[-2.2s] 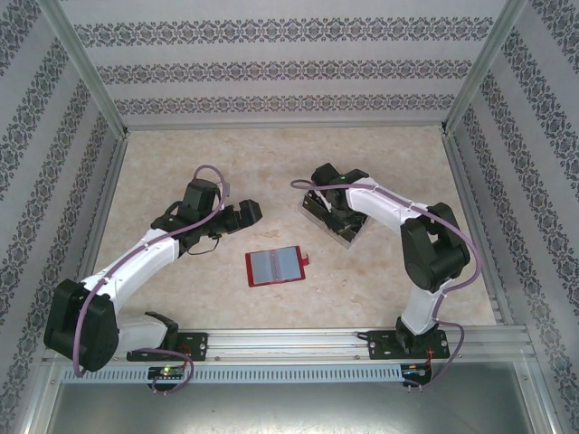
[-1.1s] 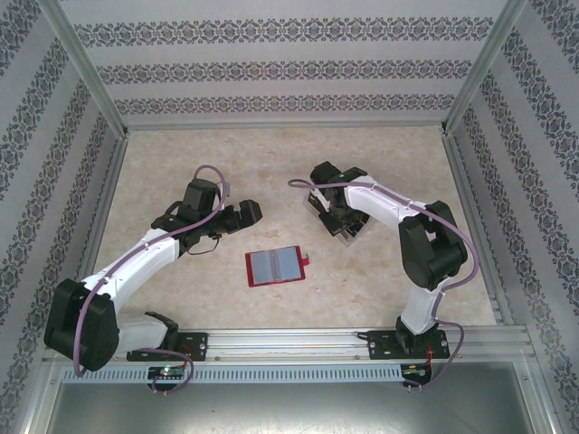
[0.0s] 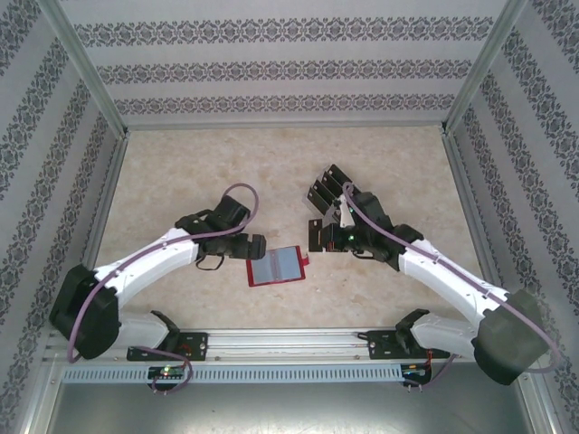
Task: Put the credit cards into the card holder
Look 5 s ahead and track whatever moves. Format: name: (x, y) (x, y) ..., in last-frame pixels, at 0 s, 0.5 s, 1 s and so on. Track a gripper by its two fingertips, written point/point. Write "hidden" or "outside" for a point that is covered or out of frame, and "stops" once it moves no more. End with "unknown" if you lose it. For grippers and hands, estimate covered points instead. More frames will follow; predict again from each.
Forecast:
black credit card: (316, 235) (291, 250) (285, 255) (279, 259) (280, 259) (280, 259) (278, 260) (277, 262) stops
robot's left gripper: (227, 247)/(259, 249) (226, 263)/(257, 269) (221, 264)/(252, 272) (220, 263)/(251, 271) (219, 263)/(250, 270) stops
robot's right gripper: (320, 238)/(320, 238) (296, 253)/(296, 253) (286, 260)/(286, 261) (284, 260)/(284, 260) (284, 259)/(285, 259) (286, 260)/(287, 260) (284, 261)/(284, 261) (283, 264)/(283, 264) stops

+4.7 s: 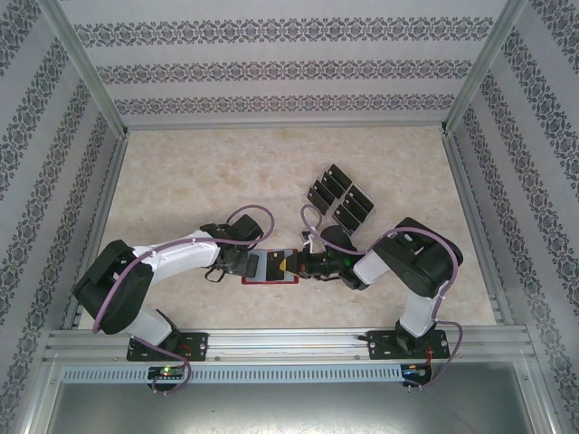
robot's left gripper: (215, 262)/(247, 268) (215, 262)/(247, 269) (216, 262)/(247, 269) (216, 262)/(247, 269) (216, 262)/(247, 269) (216, 262)/(247, 269) (214, 262)/(246, 269) (228, 253)/(260, 258) (248, 255)/(279, 262) (249, 257)/(280, 265) (243, 259)/(273, 267)
robot's right gripper: (281, 267)/(281, 267) (279, 266)/(279, 266) (278, 265)/(278, 265) (276, 267)/(277, 267) (274, 266)/(274, 266) (270, 259)/(278, 265) (283, 265)/(292, 269) (292, 270)/(293, 270) stops

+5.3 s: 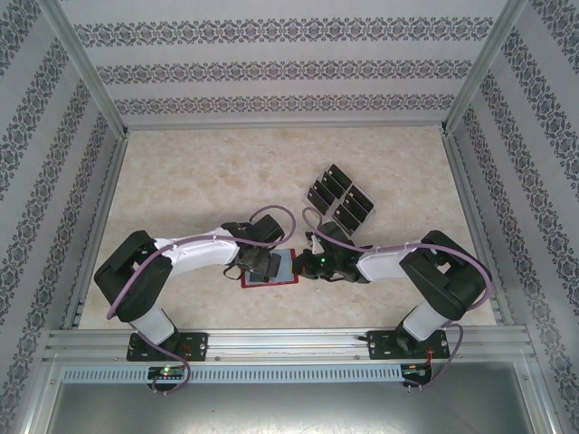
robot's left gripper: (239, 260)/(269, 268) (232, 259)/(263, 266) (233, 250)/(264, 256) (233, 251)/(264, 257) (229, 255)/(260, 261) (232, 247)/(264, 251) (214, 263)/(246, 265) (216, 265)/(248, 266) (217, 265)/(248, 265) (217, 265)/(248, 265) (206, 255)/(238, 250)
robot's right gripper: (292, 269)/(292, 270) (292, 270)/(292, 270) (292, 270)/(292, 270) (291, 269)/(291, 269) (291, 269)/(291, 269) (293, 269)/(294, 270) (286, 261)/(297, 263) (280, 263)/(291, 265) (275, 263)/(286, 265) (270, 262)/(283, 265) (260, 256)/(272, 258)

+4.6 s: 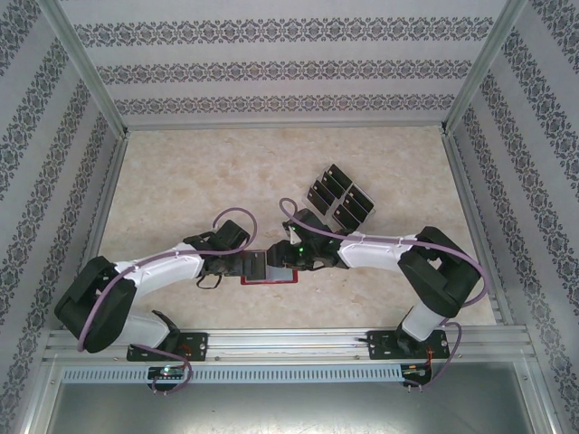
black credit card: (345, 220) (345, 220) (345, 220) (345, 220) (345, 220) (345, 220) (345, 220) (343, 220) (341, 216) (338, 206) (320, 223)
robot's left gripper: (217, 265)/(248, 265) (199, 252)/(230, 246) (192, 254)/(223, 246) (205, 259)/(236, 254) (221, 257)/(253, 258) (219, 259)/(251, 261) (219, 259)/(251, 261) (219, 258)/(250, 261) (220, 256)/(251, 258) stops
robot's right gripper: (268, 261)/(280, 264) (253, 254)/(265, 256) (234, 263)/(246, 265) (269, 207)/(282, 210) (332, 207)/(344, 205) (341, 215)/(350, 212) (345, 216)/(352, 213) (346, 216)/(348, 215) (343, 215)/(344, 215) (339, 208)/(340, 208) (327, 207)/(327, 207)

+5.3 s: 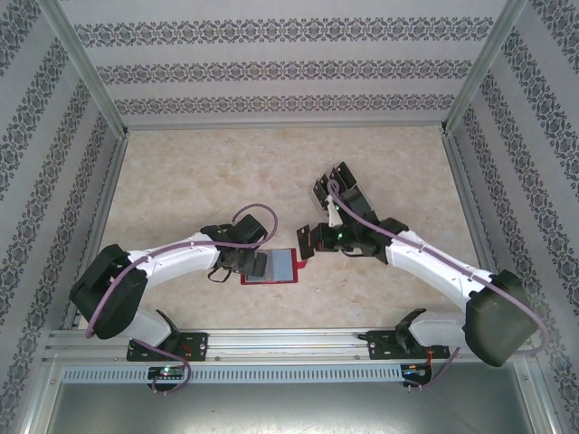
black credit card: (305, 242) (290, 250) (278, 258) (276, 262) (275, 265) (275, 267) (273, 266) stops
robot's left gripper: (226, 260)/(257, 267) (218, 264)/(249, 270) stops
robot's right gripper: (310, 240)/(311, 240) (295, 254)/(295, 254) (284, 257)/(285, 257) (283, 261)/(284, 261) (283, 264)/(283, 264) (283, 266)/(283, 266) (282, 266)/(282, 266) (278, 261)/(278, 261) stops

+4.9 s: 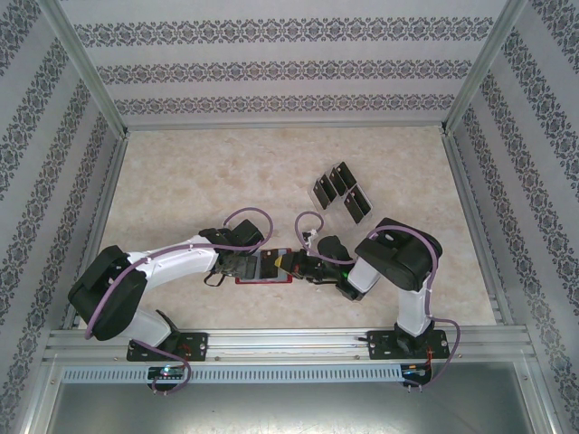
black credit card: (269, 264) (270, 265) (269, 265) (265, 265) (264, 265) (264, 265) (264, 265) (264, 265) (263, 265) (259, 265) (254, 265)
robot's left gripper: (213, 263)/(245, 269) (213, 263)/(245, 269) (213, 264)/(245, 269) (213, 264)/(245, 269) (213, 264)/(245, 269) (212, 264)/(244, 269) (223, 250)/(255, 255) (242, 253)/(273, 258) (245, 260)/(276, 265) (238, 260)/(269, 265) (231, 261)/(263, 266)

